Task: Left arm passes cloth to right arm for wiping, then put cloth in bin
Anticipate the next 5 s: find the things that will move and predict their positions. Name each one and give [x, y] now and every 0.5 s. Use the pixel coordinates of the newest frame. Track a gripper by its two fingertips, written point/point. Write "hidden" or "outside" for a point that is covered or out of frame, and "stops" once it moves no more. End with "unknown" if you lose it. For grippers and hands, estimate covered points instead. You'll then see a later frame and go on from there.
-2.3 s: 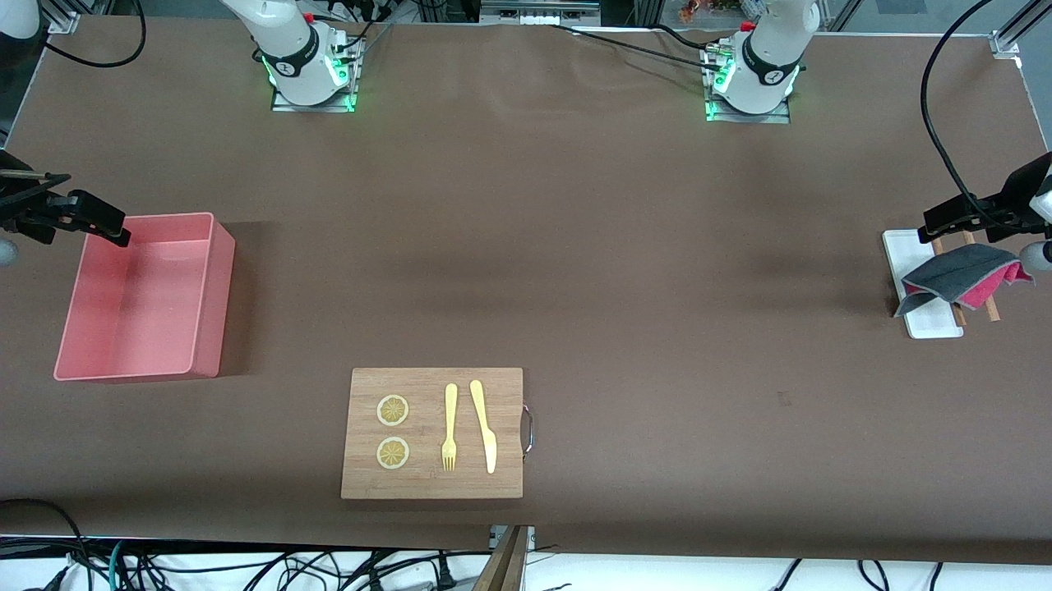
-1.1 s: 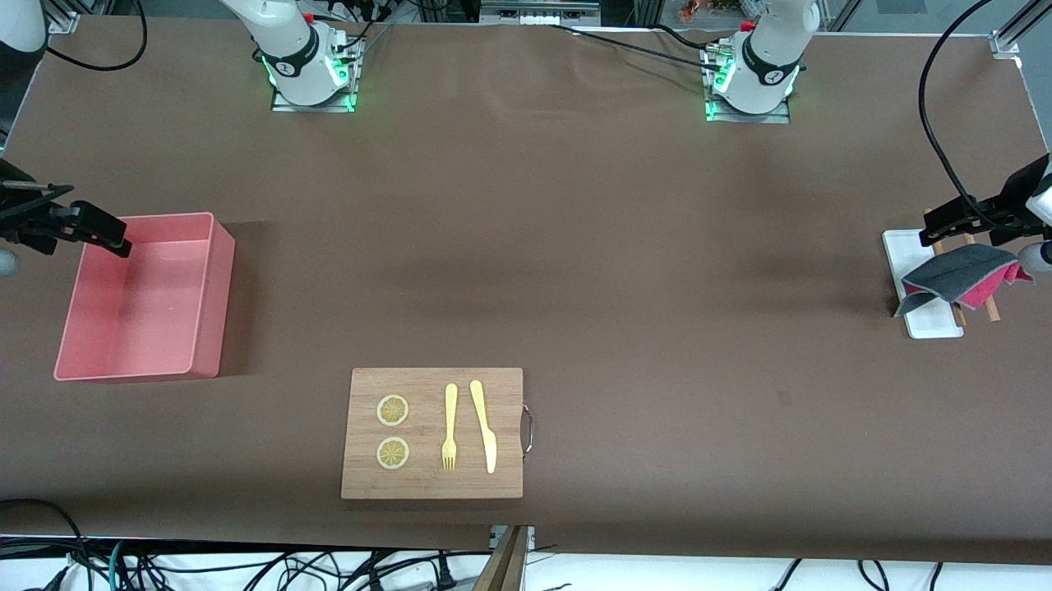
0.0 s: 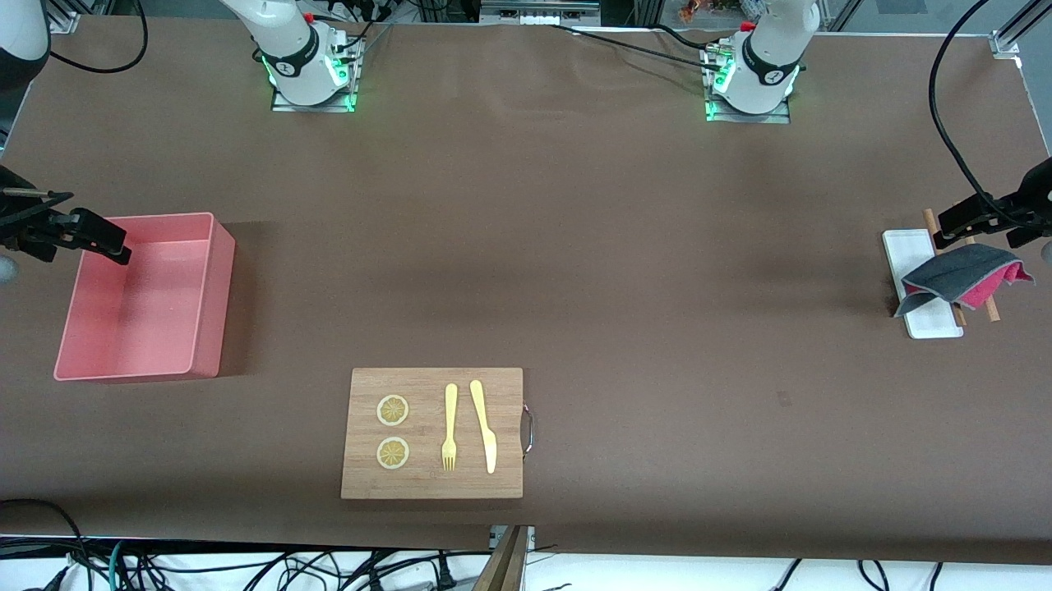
robot's left gripper: [938, 242]/[1007, 240] [938, 241]/[1007, 241] [943, 247]/[1009, 256] [961, 253]/[1011, 273] [972, 264]/[1014, 295] [971, 271]/[1005, 297] [971, 278]/[992, 294] [976, 284]/[984, 291] [983, 292]/[983, 292] [978, 288]/[984, 293] [974, 268]/[999, 291]
robot's right gripper: [56, 257]/[125, 260] [64, 273]/[133, 275] [70, 274]/[138, 275] [58, 294]/[128, 296] [60, 324]/[129, 326] [81, 312]/[148, 312] [122, 294]/[187, 292] [154, 270]/[216, 264] [192, 263]/[249, 260] [277, 258]/[329, 271] [329, 263]/[376, 286]

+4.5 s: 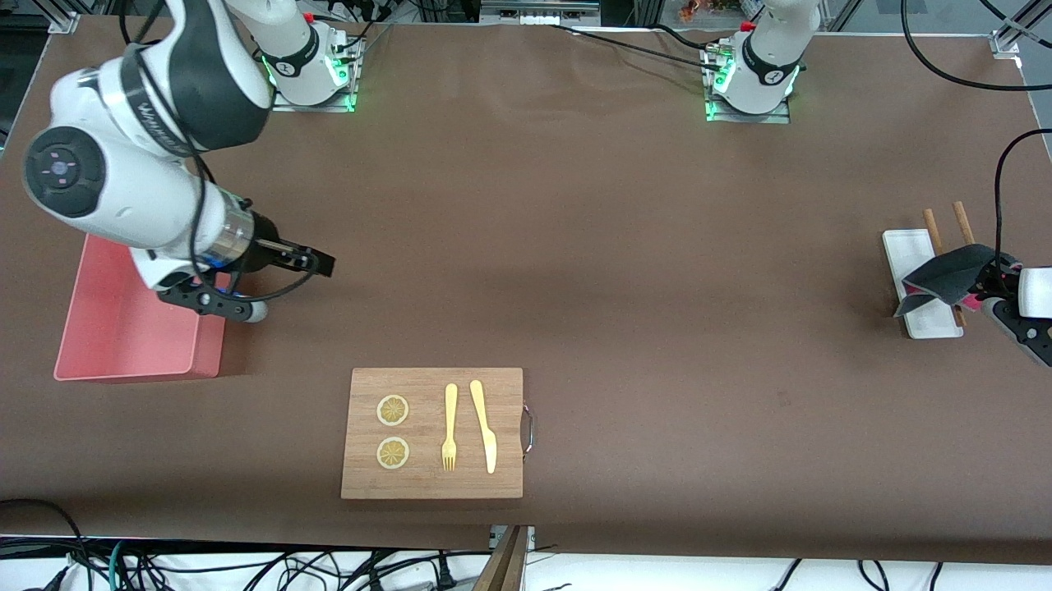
grey and pink cloth: [958, 276] [958, 276] [958, 276] [917, 287] [874, 300] [807, 298] [695, 273] [467, 225] [429, 221] [437, 224] [443, 227]
robot's left gripper: [978, 289]/[983, 293] [974, 268]/[999, 291] [970, 271]/[987, 286] [977, 278]/[977, 279] [958, 293]/[959, 293] [836, 278]/[836, 278] [700, 237]/[700, 238] [461, 197]/[462, 197] [410, 202]/[411, 201] [414, 207]/[415, 206] [416, 210]/[417, 209]
robot's right gripper: [275, 258]/[328, 271] [328, 263]/[375, 286] [351, 262]/[397, 286] [355, 262]/[401, 286] [362, 263]/[408, 287] [363, 265]/[409, 288] [395, 267]/[437, 294] [411, 255]/[451, 284] [406, 231]/[447, 261] [402, 220]/[443, 247] [418, 225]/[434, 235]

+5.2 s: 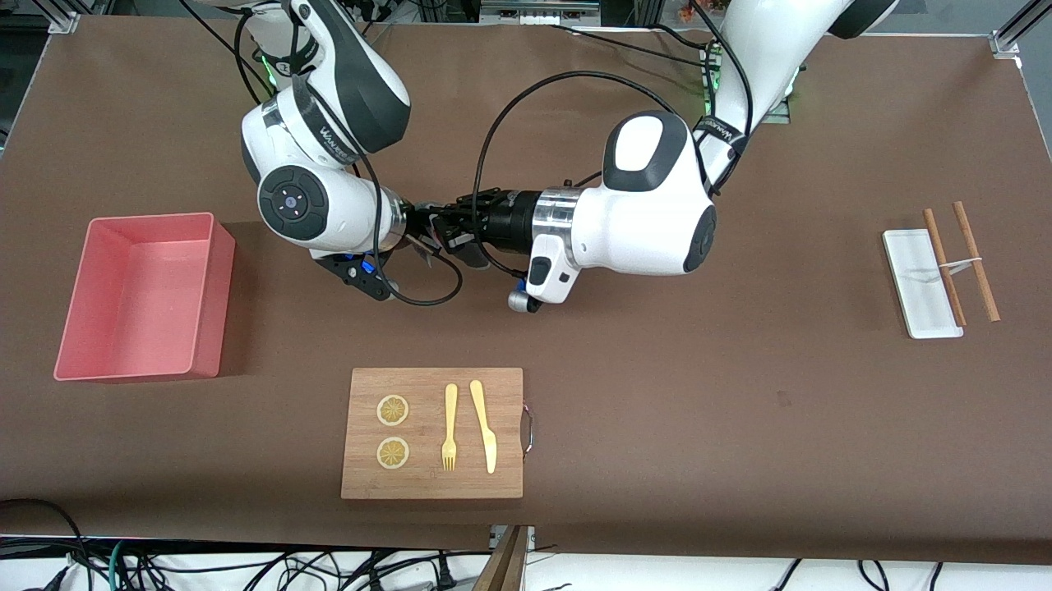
grey and pink cloth: [445, 228] [445, 230] [449, 231] [453, 230] [492, 255] [464, 263] [416, 273] [354, 281] [365, 285] [440, 282] [451, 281]
robot's left gripper: [420, 214]/[421, 213] [438, 231]/[458, 214] [541, 260]/[579, 229] [655, 284]/[690, 251] [766, 291]/[818, 286] [879, 265]/[950, 271] [949, 271]/[1023, 270] [952, 271]/[1022, 261] [934, 241]/[1002, 229] [930, 240]/[995, 227] [939, 246]/[1003, 233]
robot's right gripper: [425, 230]/[426, 231] [423, 231]/[424, 231] [420, 226]/[421, 226] [430, 225]/[431, 225] [470, 248]/[471, 249] [458, 263]/[459, 263] [369, 283]/[369, 283] [296, 283]/[297, 283] [346, 280]/[347, 280] [433, 282]/[433, 283] [475, 277]/[476, 278]

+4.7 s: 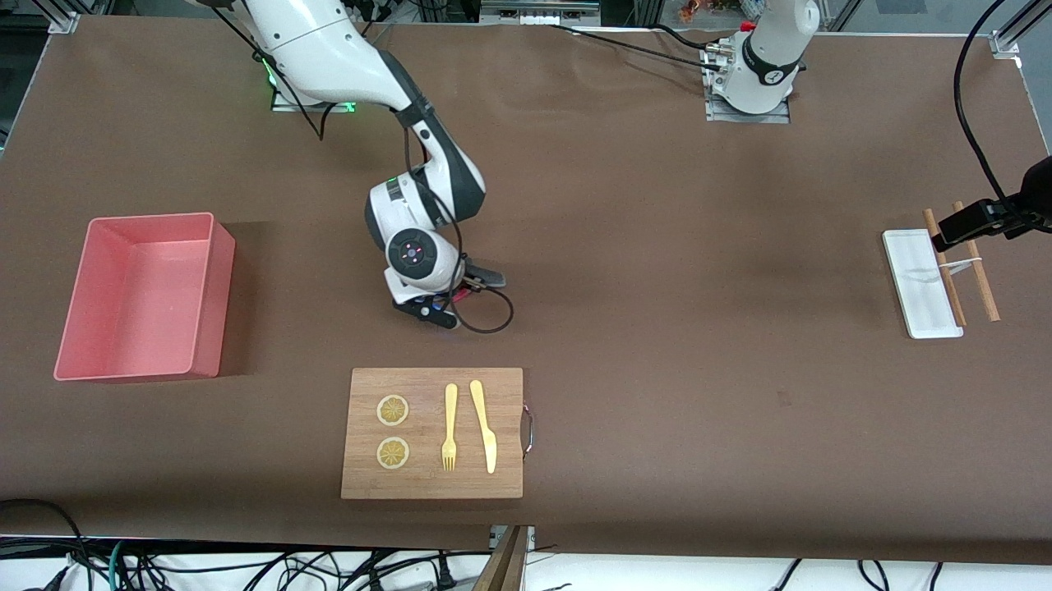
grey and pink cloth: [472, 281] [436, 282] [400, 283] [352, 281] [259, 265] [166, 248] [138, 251] [161, 268] [166, 275] stops
robot's right gripper: [457, 279]/[458, 280] [467, 276]/[467, 277] [379, 290]/[380, 290] [318, 292]/[319, 292] [236, 261]/[237, 261] [113, 239]/[114, 239] [86, 254]/[87, 253] [124, 267]/[128, 266] [107, 284]/[146, 277] [99, 282]/[152, 279] [122, 243]/[184, 243]

